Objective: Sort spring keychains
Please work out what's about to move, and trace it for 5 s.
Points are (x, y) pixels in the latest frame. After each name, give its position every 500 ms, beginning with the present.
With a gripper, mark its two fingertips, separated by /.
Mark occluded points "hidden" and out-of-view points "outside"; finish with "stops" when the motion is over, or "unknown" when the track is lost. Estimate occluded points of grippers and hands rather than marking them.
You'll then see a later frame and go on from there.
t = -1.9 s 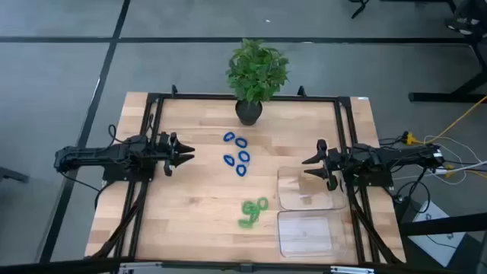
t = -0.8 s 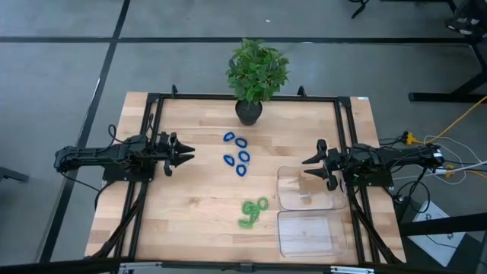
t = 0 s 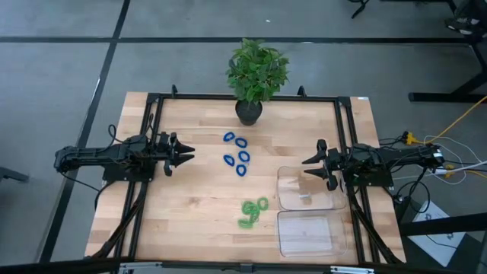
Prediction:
robot's left gripper: (196, 151)/(195, 157) (196, 151)/(195, 157) (195, 141)/(195, 147) (195, 144)/(194, 147) (195, 142)/(194, 147) (206, 132)/(208, 139) (217, 140)/(219, 147) (220, 142)/(222, 149) (229, 135)/(231, 142) (229, 135)/(231, 141) (226, 141)/(228, 146)

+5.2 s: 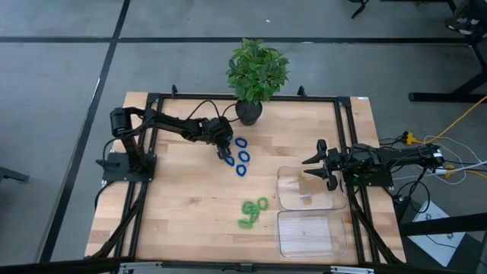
blue spring keychain ring: (229, 137) (228, 137) (228, 138) (230, 132) (232, 123) (236, 119) (241, 125) (252, 134) (275, 151) (288, 166) (289, 181)
robot's left gripper: (226, 142)/(227, 147) (227, 149)/(227, 149) (228, 144)/(229, 145) (232, 137)/(232, 137) (235, 124)/(235, 124) (238, 122)/(238, 122) (238, 123)/(238, 123) (252, 138)/(252, 139) (278, 157)/(278, 157) (290, 171)/(290, 172) (289, 187)/(289, 187)

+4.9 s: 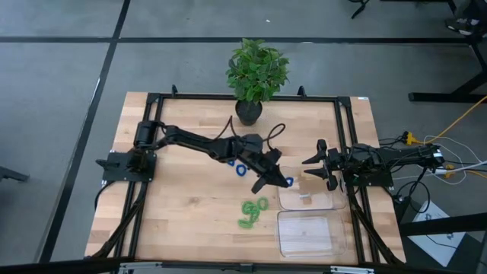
robot's left gripper: (288, 187)/(288, 187) (293, 181)/(293, 181) (293, 182)/(292, 186) (290, 177)/(288, 184) (269, 157)/(268, 166) (239, 152)/(237, 160) (228, 159)/(226, 165) (232, 160)/(231, 167) (232, 159)/(231, 165) (230, 164)/(229, 170) (231, 165)/(231, 169)

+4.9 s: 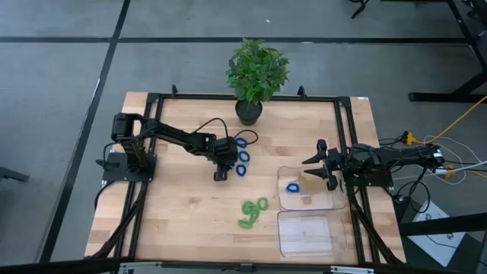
blue spring keychain ring: hidden hidden hidden (240, 155) (249, 140) (251, 138) (251, 153) (251, 169) (251, 185) (266, 184) (280, 184)
robot's left gripper: (231, 164)/(231, 170) (231, 166)/(231, 167) (235, 163)/(235, 164) (243, 157)/(243, 157) (251, 142)/(251, 143) (253, 140)/(253, 141) (252, 160)/(252, 161) (247, 184)/(247, 186) (254, 189)/(254, 190) (277, 192)/(276, 193) (288, 181)/(288, 182)

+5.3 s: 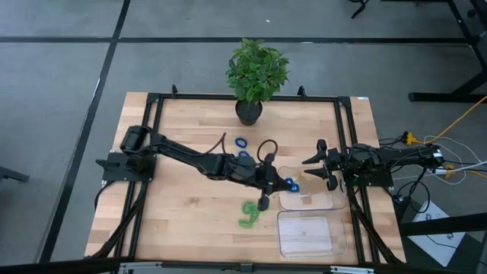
blue spring keychain ring: (289, 183) (294, 182) (298, 180) (298, 180) (297, 183) (293, 186) (287, 196) stops
robot's left gripper: (292, 187)/(292, 188) (299, 184)/(299, 185) (300, 181)/(299, 184) (299, 181)/(299, 186) (298, 184)/(297, 192) (293, 186)/(292, 195) (290, 188)/(290, 196) (290, 181)/(288, 191) (268, 160)/(267, 169) (252, 162)/(250, 170) (243, 165)/(242, 172)

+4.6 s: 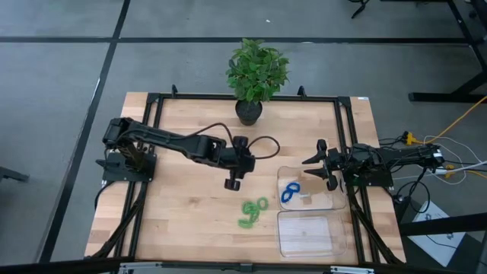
blue spring keychain ring: hidden hidden hidden hidden hidden hidden hidden (239, 152) (235, 143) (247, 146) (276, 163)
robot's left gripper: (251, 162)/(249, 169) (242, 165)/(241, 173) (245, 171)/(244, 178) (241, 171)/(240, 178) (240, 176)/(240, 178) (240, 176)/(240, 176) (241, 172)/(241, 172) (243, 163)/(243, 163) (238, 147)/(238, 148) (251, 150)/(251, 150) (280, 169)/(280, 170)

